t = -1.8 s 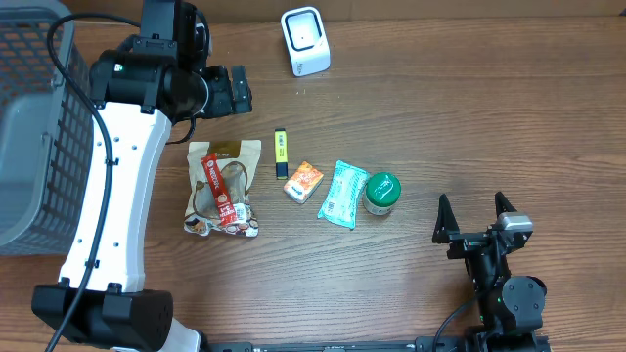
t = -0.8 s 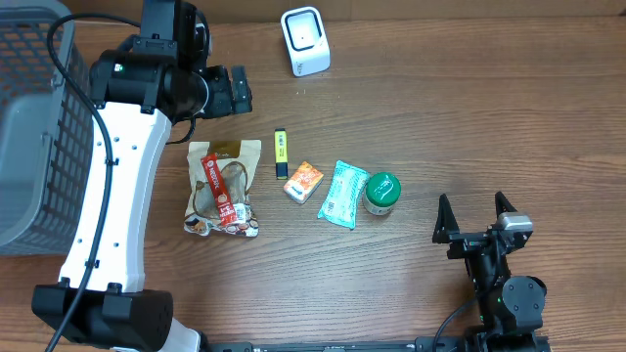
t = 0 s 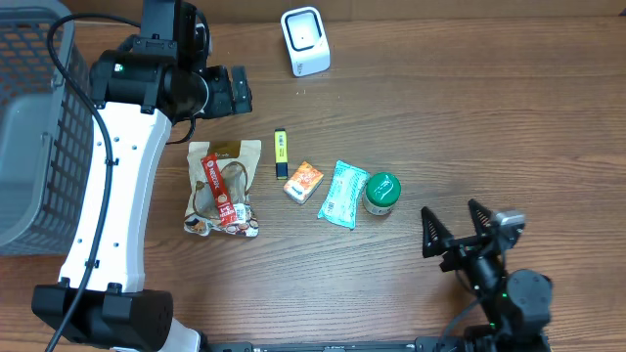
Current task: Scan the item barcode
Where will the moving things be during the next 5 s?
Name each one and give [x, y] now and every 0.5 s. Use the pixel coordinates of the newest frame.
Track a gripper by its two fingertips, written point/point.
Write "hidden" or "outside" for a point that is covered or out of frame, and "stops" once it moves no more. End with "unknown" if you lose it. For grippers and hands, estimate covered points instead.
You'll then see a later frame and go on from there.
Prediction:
robot's right gripper: [426, 209]/[471, 201] [434, 179]/[485, 183] [405, 164]/[434, 172] [366, 175]/[412, 183] [364, 182]/[408, 186] [366, 193]/[408, 196] [371, 195]/[404, 198] [375, 188]/[407, 197] [374, 181]/[409, 191] [376, 186]/[406, 195] [377, 191]/[405, 198]

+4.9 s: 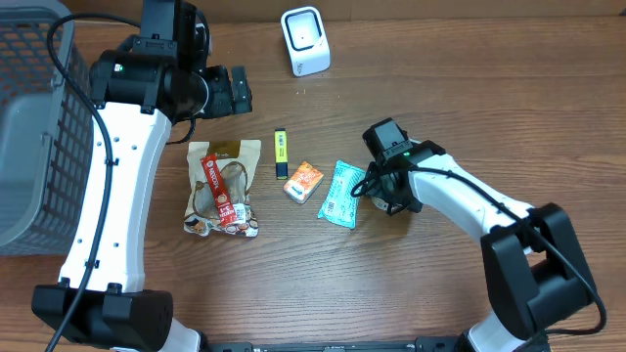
small jar with green lid: [386, 191] [377, 196] [367, 200] [359, 205] [356, 205] [359, 198] [370, 180] [365, 118] [349, 33] [342, 4] hidden
robot's left gripper: [194, 109]/[246, 97] [194, 109]/[246, 97] [194, 109]/[246, 97] [194, 109]/[246, 97] [194, 109]/[246, 97] [194, 109]/[246, 97] [168, 82]/[222, 68] [99, 88]/[153, 65] stops
robot's right gripper: [375, 190]/[407, 199] [381, 195]/[408, 205] [353, 199]/[375, 219] [342, 200]/[362, 223] [336, 198]/[354, 225] [338, 190]/[357, 212] [357, 168]/[380, 182] [351, 110]/[375, 119] [328, 33]/[357, 34] [313, 5]/[342, 1] [309, 23]/[335, 16]

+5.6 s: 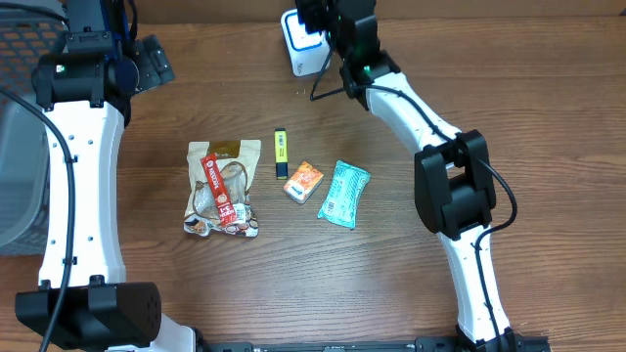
small jar with green lid: hidden [308, 14] [309, 5] hidden [464, 93] [482, 136] [487, 147] stops
robot's right gripper: outside [299, 20]/[324, 13] [299, 6]/[325, 1] outside [440, 82]/[469, 88] [472, 137]/[498, 150] [467, 141]/[503, 159] [480, 117]/[521, 136] [419, 132]/[458, 156] [340, 155]/[384, 166] [324, 175]/[370, 182]

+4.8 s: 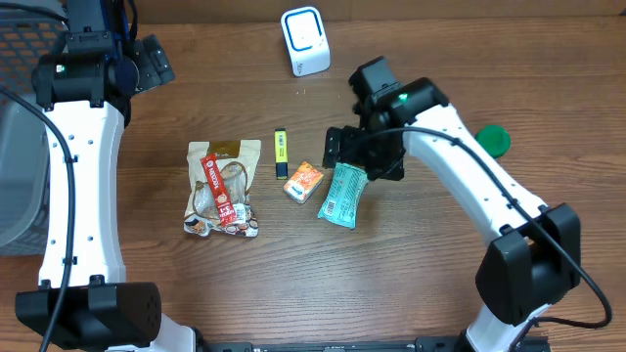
teal plastic packet: [343, 195] [344, 194] [344, 194] [344, 194] [356, 193] stops
robot's right gripper: [326, 167]/[372, 175] [326, 182]/[369, 188] [342, 185]/[384, 195] [356, 182]/[398, 195] [371, 183]/[413, 199] [373, 184]/[407, 198] [373, 187]/[398, 198] [372, 187]/[397, 197] [373, 190]/[396, 199] [375, 196]/[385, 200] [376, 197]/[383, 200]

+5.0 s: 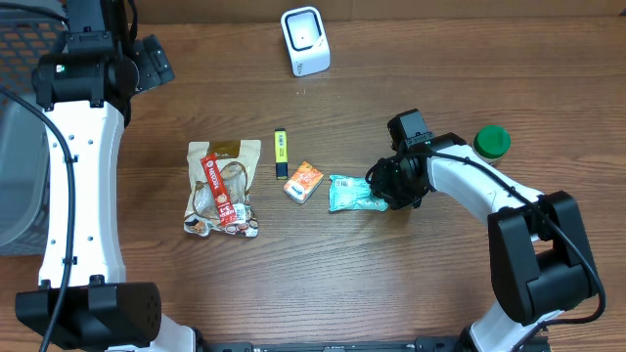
robot's right gripper: [376, 197]/[383, 200] [379, 197]/[379, 198] [376, 188]/[376, 188] [377, 185]/[377, 185] [377, 186]/[377, 186] [377, 187]/[377, 187] [377, 187]/[377, 187] [378, 194]/[378, 194] [381, 201]/[381, 201] stops

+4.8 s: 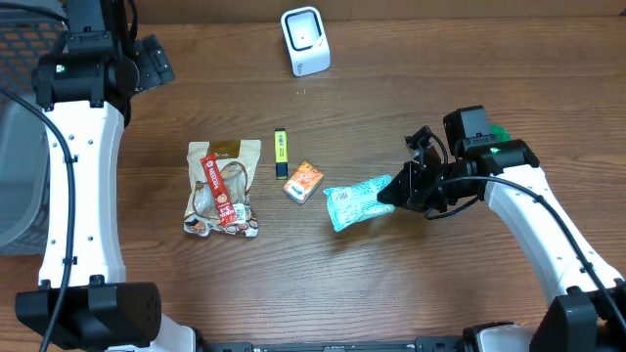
teal plastic packet: [359, 201] [363, 201] [360, 209] [373, 213] [376, 193] [365, 112] [339, 34] hidden hidden hidden [315, 10]
robot's right gripper: [382, 199]/[382, 199] [385, 198]/[385, 198] [383, 207]/[383, 207] [399, 214]/[399, 214] [401, 203]/[401, 203] [396, 140]/[396, 140] [367, 7]/[367, 7] outside outside [330, 9]/[330, 9] [317, 22]/[317, 22]

